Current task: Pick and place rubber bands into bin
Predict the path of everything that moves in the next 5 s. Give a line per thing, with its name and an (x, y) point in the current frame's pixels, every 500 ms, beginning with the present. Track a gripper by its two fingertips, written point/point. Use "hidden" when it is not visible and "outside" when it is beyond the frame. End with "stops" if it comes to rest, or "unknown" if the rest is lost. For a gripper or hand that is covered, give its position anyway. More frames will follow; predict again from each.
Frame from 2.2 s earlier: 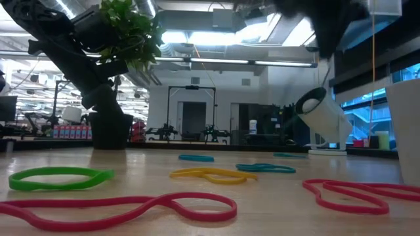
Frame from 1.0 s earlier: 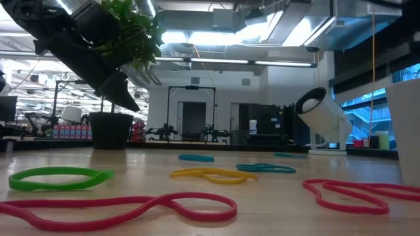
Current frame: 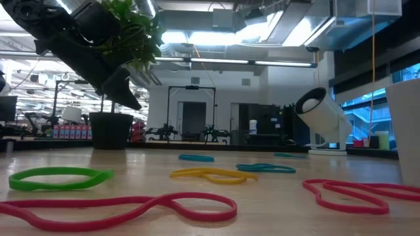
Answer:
blue rubber band: (196, 158) (196, 158) (196, 158) (196, 158) (196, 158) (201, 156) (229, 127) (262, 86) hidden hidden hidden
robot's left gripper: (140, 109)/(141, 109) (142, 110)/(142, 110) (140, 111)/(141, 112) (140, 112)/(140, 112) (140, 112)/(140, 112) (140, 112)/(140, 112) (140, 112)/(140, 112) (140, 112)/(140, 112) (141, 110)/(142, 110) (144, 107)/(145, 107) (152, 97)/(153, 97)
robot's right gripper: outside (271, 84)/(284, 86) (218, 116)/(227, 118) (235, 144)/(243, 144) (209, 136)/(218, 138) (205, 170)/(211, 169) (217, 124)/(218, 124) (329, 59)/(329, 59) outside outside outside

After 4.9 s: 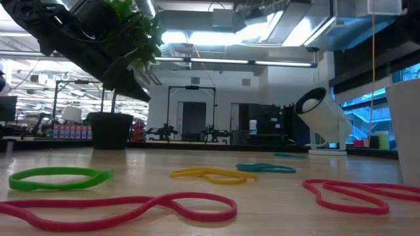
robot's left gripper: (149, 101)/(150, 101) (155, 93)/(154, 93) (110, 104)/(108, 105) (27, 103)/(23, 103) outside outside outside outside outside outside outside
robot's right gripper: outside (393, 74)/(397, 79) (314, 77)/(314, 79) (313, 76)/(313, 77) (333, 67)/(332, 68) (335, 67)/(334, 67) (335, 64)/(334, 65) (339, 64)/(338, 65) stops

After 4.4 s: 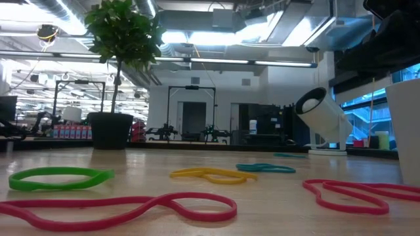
red rubber band: hidden hidden hidden hidden hidden (241, 77) (289, 48) hidden hidden hidden hidden
robot's left gripper: outside outside outside outside outside (135, 44)/(135, 44) outside outside outside outside (239, 48)/(243, 45)
robot's right gripper: (340, 65)/(338, 66) (340, 65)/(339, 66) (340, 66)/(339, 66) (340, 67)/(339, 68) (340, 68)/(339, 69) (340, 69)/(339, 69) (323, 64)/(322, 65) (323, 53)/(323, 53) (324, 54)/(323, 55) (324, 56)/(324, 56) (327, 66)/(327, 66)

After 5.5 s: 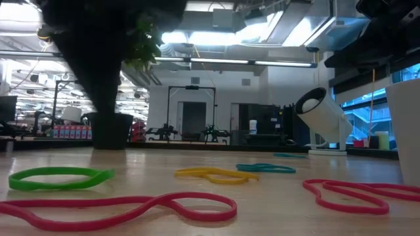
green rubber band: (61, 178) (58, 178) (102, 167) (104, 172) (106, 174) (105, 174) (103, 174) (100, 174) (120, 163) (232, 105) (344, 47)
robot's left gripper: (108, 117)/(110, 121) (68, 183)/(69, 189) (135, 119)/(135, 119) (179, 76)/(180, 76) (84, 154)/(86, 164) (107, 155)/(111, 163) (97, 173)/(99, 181) (111, 148)/(112, 149) (107, 153)/(107, 157) (105, 176)/(105, 176) outside
robot's right gripper: (326, 63)/(326, 63) (326, 64)/(326, 64) (326, 64)/(326, 64) (327, 65)/(327, 65) (327, 66)/(327, 66) (328, 67)/(327, 68) (328, 69)/(328, 69) stops

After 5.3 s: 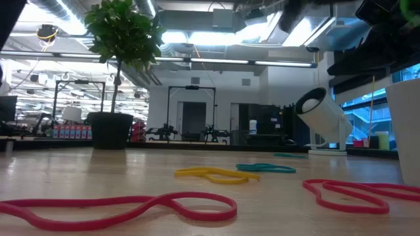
blue rubber band: (289, 155) (289, 155) (289, 155) (289, 155) (289, 155) (289, 152) (288, 147) (287, 143) hidden hidden hidden
robot's left gripper: outside outside (347, 80)/(366, 69) (221, 121)/(221, 119) (136, 111)/(135, 109) (131, 101)/(130, 98) (132, 100)/(131, 98) stops
robot's right gripper: (329, 72)/(329, 72) (329, 73)/(329, 73) (329, 73)/(329, 73) (326, 66)/(325, 66) (274, 68)/(281, 73) (263, 131)/(272, 132) (273, 153)/(280, 153) (286, 153)/(287, 153) (326, 80)/(326, 80) outside outside

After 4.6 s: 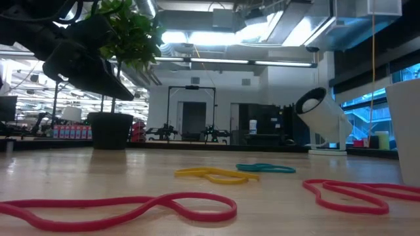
yellow rubber band: (217, 175) (217, 175) (217, 175) (217, 175) (217, 175) (225, 175) (229, 176) (229, 176) (271, 157) hidden hidden
robot's right gripper: outside outside outside (326, 53)/(320, 72) (241, 122)/(236, 128) (231, 179)/(230, 178) (283, 105)/(283, 105) (205, 137)/(206, 138) (272, 176)/(271, 176) (329, 30)/(329, 30) outside

